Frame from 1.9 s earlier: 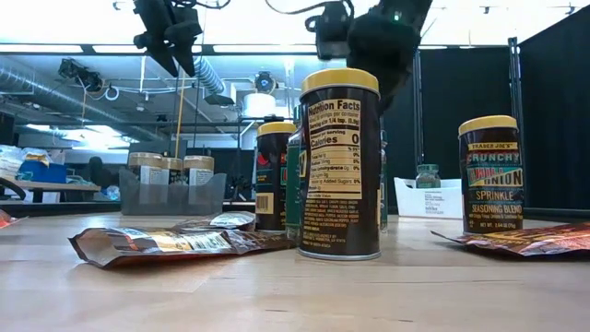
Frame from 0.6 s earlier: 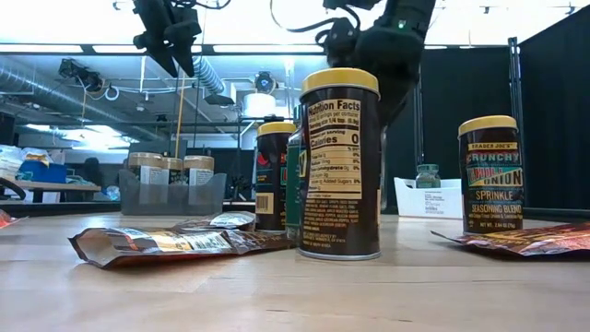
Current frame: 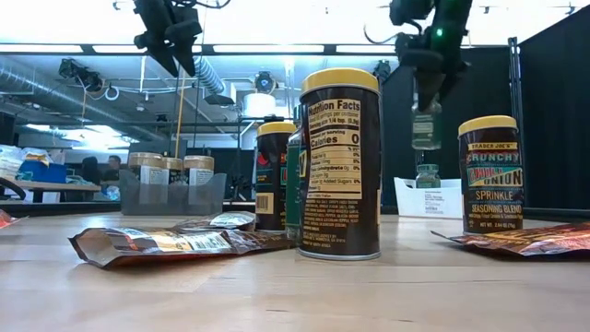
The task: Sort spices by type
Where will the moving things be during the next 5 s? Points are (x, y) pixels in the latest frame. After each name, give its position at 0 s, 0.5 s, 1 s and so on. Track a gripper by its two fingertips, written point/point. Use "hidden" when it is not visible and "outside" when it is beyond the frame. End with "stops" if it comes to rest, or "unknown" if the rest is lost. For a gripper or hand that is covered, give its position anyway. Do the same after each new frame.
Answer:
green-labelled glass spice jar: (426, 115) (450, 148) (450, 179) (452, 188) stops
brown seasoning can with yellow lid: (490, 177) (490, 177) (490, 177) (490, 177) (490, 177) (490, 177) (490, 177) (490, 177) (490, 177) (451, 160) (403, 140)
robot's right gripper: (426, 116)/(437, 115) (450, 147)/(461, 146) (449, 179)/(461, 178) (445, 184)/(465, 181) (437, 126)/(455, 128) (444, 55)/(442, 79) (483, 93)/(463, 111) (496, 115)/(467, 138) (504, 152)/(470, 163) (496, 172)/(474, 177) (451, 153)/(436, 157)

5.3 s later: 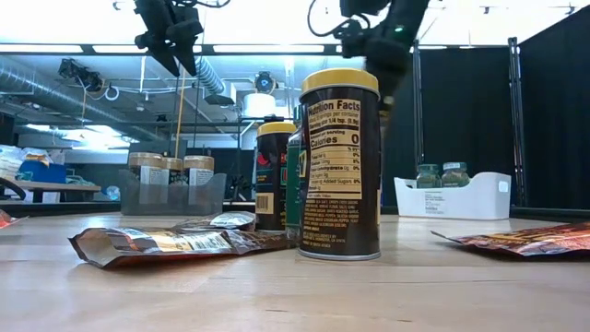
robot's left gripper: (179, 76)/(195, 76) (179, 76)/(195, 76) (178, 76)/(194, 76) (178, 76)/(194, 76) (178, 76)/(194, 76) (178, 76)/(194, 76) (172, 95)/(187, 96) (168, 102)/(182, 104) stops
robot's right gripper: (370, 122)/(371, 123) (324, 133)/(329, 131) (328, 165)/(331, 165) (328, 185)/(330, 183) (322, 176)/(325, 171) (313, 97)/(313, 104) (290, 35)/(275, 53) (275, 87)/(251, 93) (284, 116)/(255, 119) (289, 145)/(257, 143) (274, 139)/(255, 137)

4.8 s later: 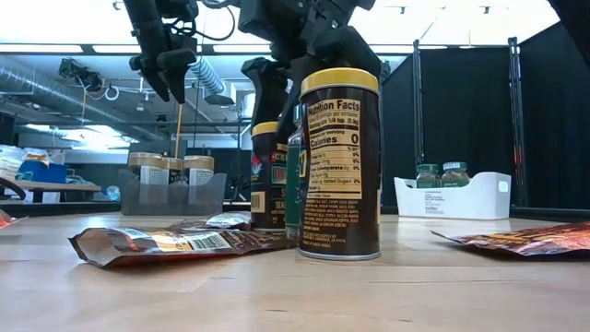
brown seasoning can with yellow lid: (273, 177) (274, 174) (297, 187) (325, 207) (318, 207) (327, 207) (380, 207) hidden (276, 139) (279, 146) (281, 165)
brown seasoning can with yellow lid: (339, 165) (339, 165) (345, 162) (353, 159) stops
green-labelled glass spice jar: (308, 177) (308, 177) (341, 174) (390, 171) stops
robot's right gripper: (279, 142)/(254, 139) (272, 138)/(257, 137) (298, 151)/(274, 154) (332, 152)/(326, 170) (292, 159)/(308, 174) (312, 201)/(330, 209) (325, 236)/(342, 240) (284, 199)/(301, 201) (250, 105)/(267, 108) (267, 134)/(284, 136) (268, 159)/(285, 161)

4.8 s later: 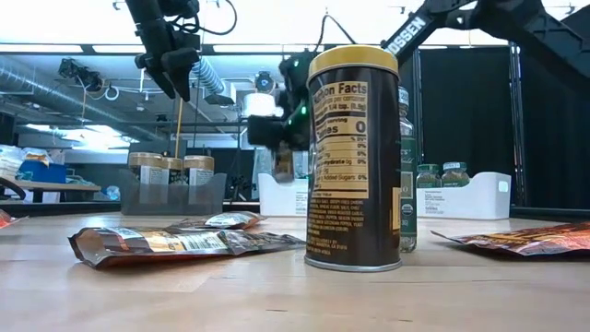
brown seasoning can with yellow lid: (283, 157) (278, 176) (274, 183) stops
green-labelled glass spice jar: (392, 171) (392, 171) (392, 171) (392, 171) (392, 171) (392, 171) (392, 171) (392, 170) (392, 169) hidden (439, 125)
robot's right gripper: (272, 148)/(289, 151) (267, 155)/(284, 157) (261, 153)/(288, 158) (263, 141)/(286, 143) (279, 14)/(287, 37) (347, 1)/(322, 43) (389, 82)/(346, 112) (388, 137)/(347, 152) (384, 171)/(363, 176) (381, 116)/(378, 120) (464, 131)/(473, 131)

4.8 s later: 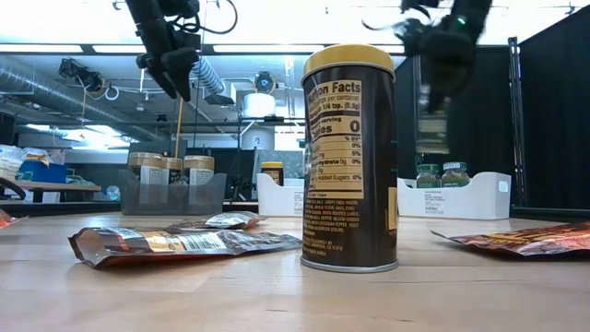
brown seasoning can with yellow lid: (349, 159) (349, 159) (349, 159) (349, 159) (349, 159) (349, 159) (350, 159) (349, 159) (343, 160) (331, 162) (318, 140)
green-labelled glass spice jar: (433, 115) (447, 139) (461, 163) (475, 187) stops
robot's right gripper: (434, 120)/(438, 123) (472, 152)/(483, 150) (471, 189)/(482, 186) (465, 187)/(487, 183) (445, 122)/(462, 128) outside/(359, 39) outside/(319, 52) outside/(304, 86) (328, 101)/(309, 155) (312, 129)/(309, 159) (307, 125)/(317, 137)

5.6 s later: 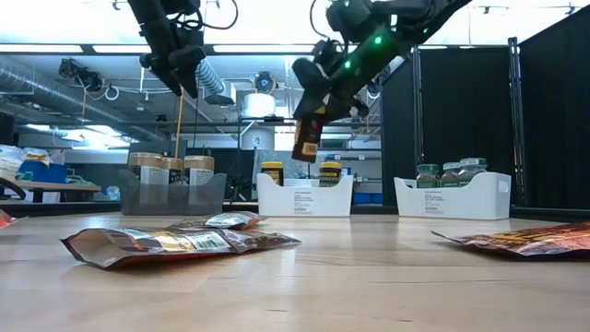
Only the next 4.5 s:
brown seasoning can with yellow lid: (309, 132) (300, 163) (303, 180) (305, 185) stops
orange foil packet: (527, 240) (527, 240) (527, 240) (527, 240) (527, 240) (527, 240) (527, 240) (527, 240) (516, 228) (545, 89)
robot's right gripper: (297, 121)/(312, 128) (282, 151)/(297, 155) (289, 173)/(304, 177) (283, 165)/(307, 175) (309, 50)/(314, 72) (442, 84)/(421, 107) (500, 156)/(458, 184) (539, 289)/(488, 274) (478, 260)/(475, 260) (484, 118)/(482, 120)

